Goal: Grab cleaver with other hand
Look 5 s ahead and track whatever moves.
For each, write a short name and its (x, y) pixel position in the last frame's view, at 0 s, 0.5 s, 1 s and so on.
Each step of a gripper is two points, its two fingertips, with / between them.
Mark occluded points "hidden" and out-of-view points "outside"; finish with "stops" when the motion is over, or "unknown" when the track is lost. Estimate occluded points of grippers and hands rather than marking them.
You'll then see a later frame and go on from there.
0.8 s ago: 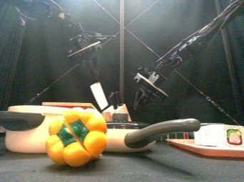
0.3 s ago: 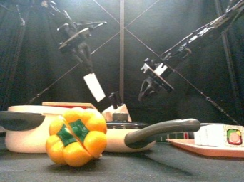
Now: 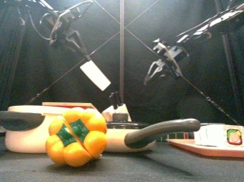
white cleaver with black handle: (93, 71) (108, 63) (131, 67) (133, 69) (135, 71) (137, 73) (143, 73) (149, 73) (155, 73) (162, 79) (165, 84)
left gripper: (85, 55)/(87, 54) (94, 48)/(93, 49) (112, 54)/(111, 54) (115, 57)/(113, 58) (117, 60)/(116, 61) (119, 63)/(118, 64) (125, 64)/(123, 65) (130, 64)/(129, 65) (136, 65)/(134, 66) (141, 70)/(140, 70) (144, 74)/(143, 75)
right gripper: (145, 84)/(147, 85) (167, 65)/(169, 66) (182, 62)/(184, 63) (187, 69)/(189, 70) (192, 76)/(194, 77) (197, 83)/(199, 84) (199, 79)/(200, 81) (200, 76)/(201, 77) (201, 73)/(202, 74) (189, 78)/(189, 82) (200, 80)/(202, 82)

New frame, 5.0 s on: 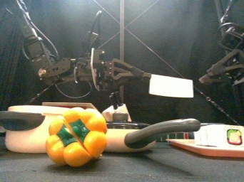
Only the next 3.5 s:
white cleaver with black handle: (165, 84) (175, 82) (177, 83) (179, 86) (181, 91) (183, 97) (187, 104) (190, 110)
left gripper: (144, 74)/(143, 75) (153, 74)/(151, 74) (155, 75)/(154, 76) (157, 78)/(155, 78) (159, 83)/(157, 83) (160, 89)/(159, 89) (163, 96)/(161, 96) (165, 101)/(163, 101)
right gripper: (200, 80)/(202, 82) (204, 74)/(202, 83) (200, 80)/(200, 82) (199, 85)/(200, 84) (202, 90)/(203, 91) (206, 96)/(206, 97) (210, 103)/(210, 103) (214, 109)/(213, 109)

